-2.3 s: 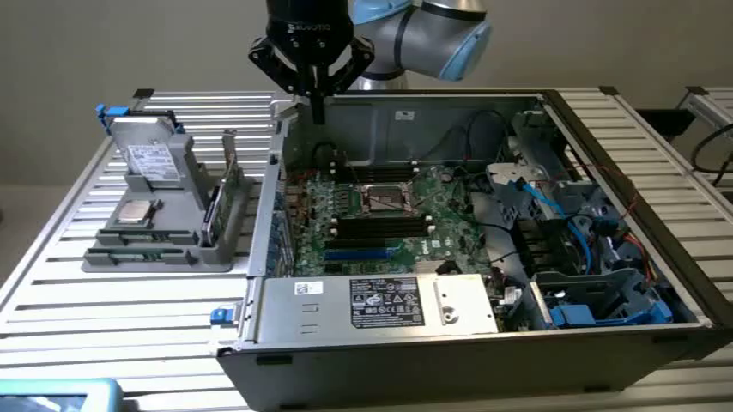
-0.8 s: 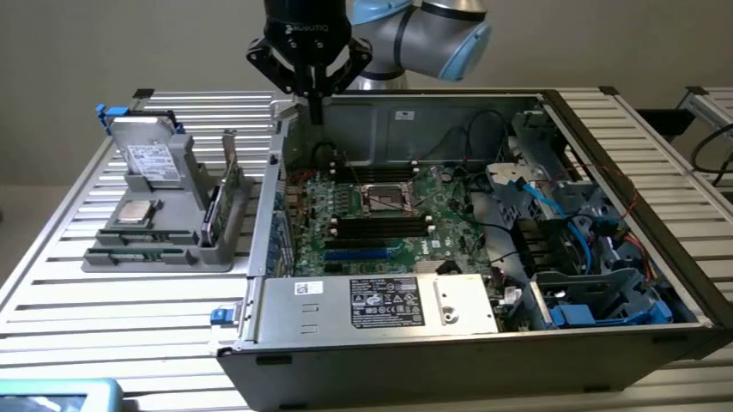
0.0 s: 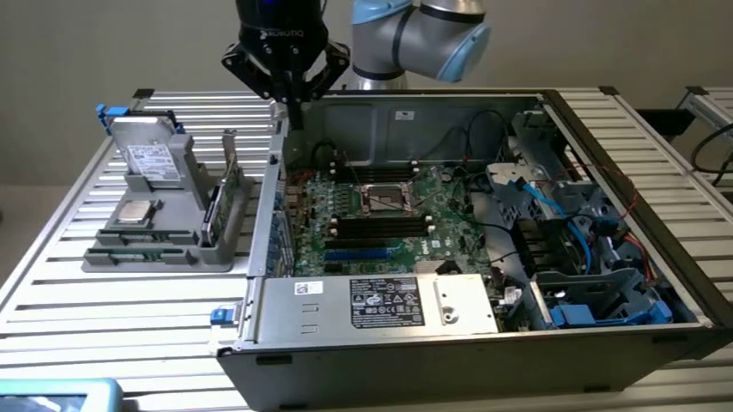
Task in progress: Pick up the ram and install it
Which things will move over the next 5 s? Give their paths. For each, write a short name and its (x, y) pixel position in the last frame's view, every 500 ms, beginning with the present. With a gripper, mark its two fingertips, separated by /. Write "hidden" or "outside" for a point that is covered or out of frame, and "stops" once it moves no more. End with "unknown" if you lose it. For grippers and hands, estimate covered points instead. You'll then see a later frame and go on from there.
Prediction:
gripper: (299, 126)/(298, 126) (279, 128)/(279, 128) (260, 130)/(259, 130) (240, 133)/(240, 133) (220, 135)/(220, 135) (200, 138)/(200, 138) (181, 140)/(181, 140) (163, 145)/(163, 145) (146, 152)/(146, 152) (138, 159)/(137, 159) (132, 165)/(132, 165)

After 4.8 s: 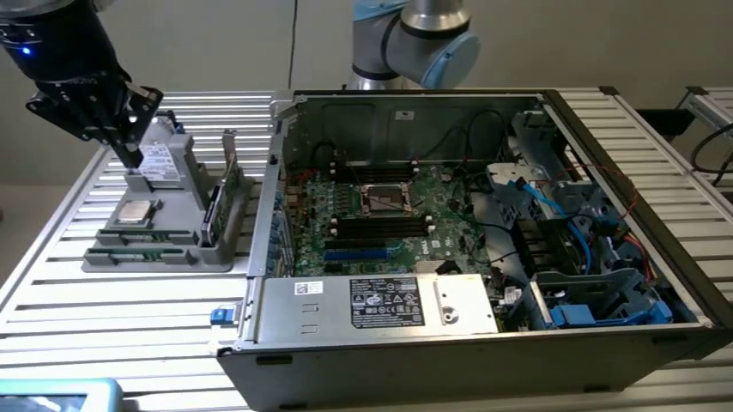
gripper: (135, 163)/(135, 163) (126, 167)/(126, 167) (116, 170)/(115, 170) (107, 173)/(106, 173) stops

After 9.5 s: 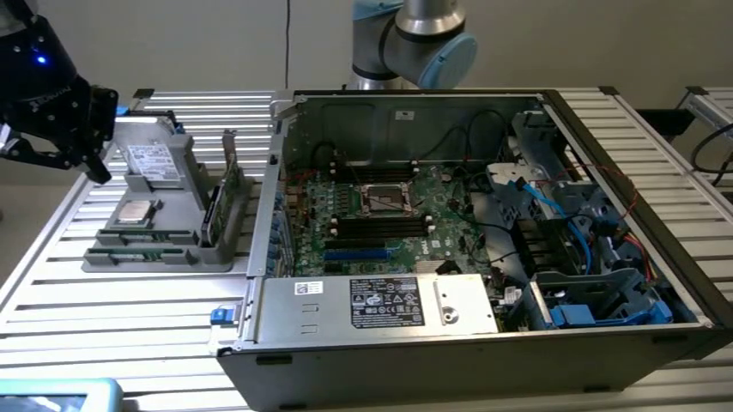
gripper: (101, 180)/(101, 180) (101, 181)/(101, 181) (102, 182)/(101, 182) (102, 182)/(102, 183) (102, 183)/(102, 183) (102, 184)/(101, 184) (101, 185)/(101, 185) (101, 185)/(101, 185) (102, 184)/(100, 187) (108, 183)/(99, 196) (112, 187)/(102, 203)

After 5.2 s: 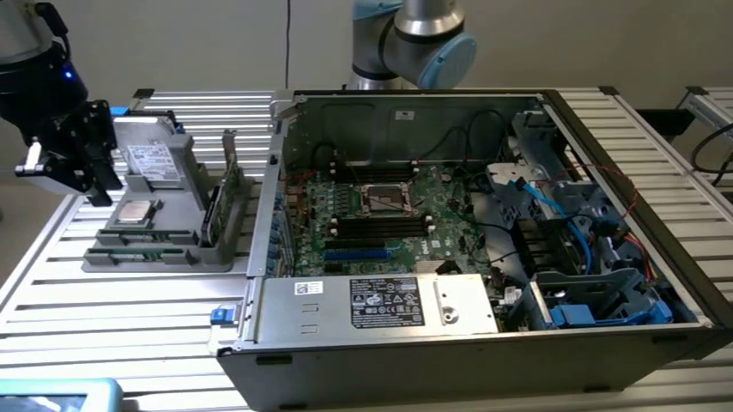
gripper: (113, 189)/(104, 205) (116, 195)/(107, 210) (119, 200)/(110, 215) (122, 205)/(114, 220) (128, 210)/(119, 225) (132, 214)/(124, 229) (135, 219)/(127, 234) (138, 223)/(130, 238) (140, 227)/(133, 243) (143, 232)/(135, 247) (145, 236)/(138, 251)

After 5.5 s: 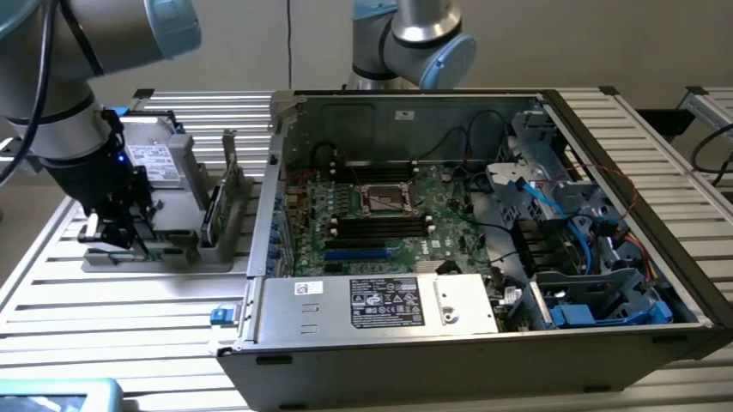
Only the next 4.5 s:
green RAM stick: (136, 255) (136, 255) (136, 255) (136, 255) (135, 252) (133, 249) (131, 246) (129, 243) (123, 235) (115, 226)
gripper: (148, 239)/(141, 255) (149, 242)/(142, 257) (149, 242)/(143, 257) (150, 243)/(144, 258) (151, 245)/(145, 259) (151, 247)/(146, 259) (146, 247)/(145, 249) (140, 240)/(139, 242) (135, 235)/(134, 237) (127, 225)/(126, 227)

